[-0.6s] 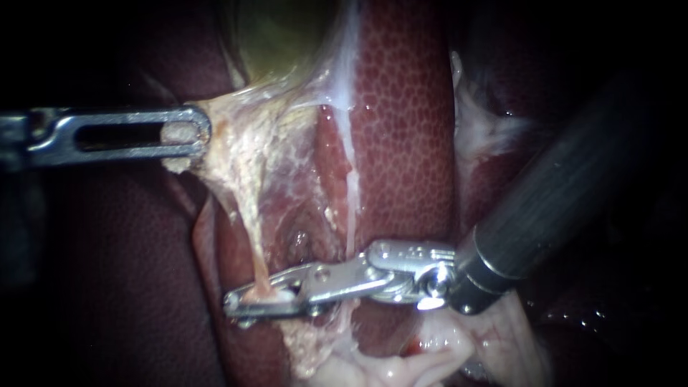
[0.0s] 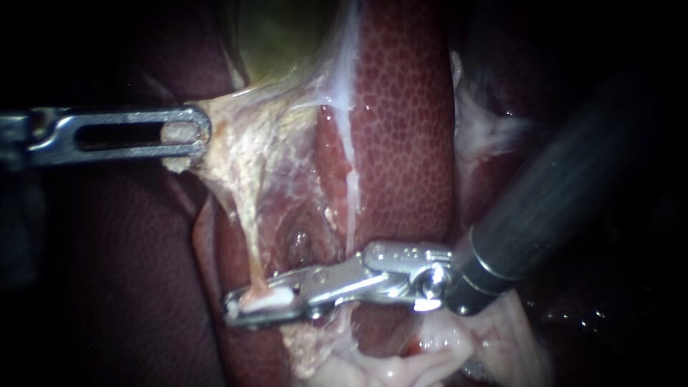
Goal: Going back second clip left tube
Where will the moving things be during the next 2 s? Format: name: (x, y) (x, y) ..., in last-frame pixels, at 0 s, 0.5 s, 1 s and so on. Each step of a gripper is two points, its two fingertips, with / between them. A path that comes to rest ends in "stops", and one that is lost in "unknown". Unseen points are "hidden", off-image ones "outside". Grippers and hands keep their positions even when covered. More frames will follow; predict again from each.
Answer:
white surgical clip: (262, 302) (266, 297) (274, 293) (287, 292) (300, 292)
pale gallbladder neck and duct: (240, 163) (240, 162) (247, 163) (264, 169) (281, 174)
left gripper: (210, 127)/(206, 138) (210, 126)/(206, 136) (219, 126)/(215, 137) (241, 130)/(238, 140) (264, 133)/(261, 144)
right gripper: (227, 297)/(230, 320) (261, 264)/(268, 312) (301, 236)/(310, 299) (350, 212)/(359, 280) (400, 189)/(408, 261)

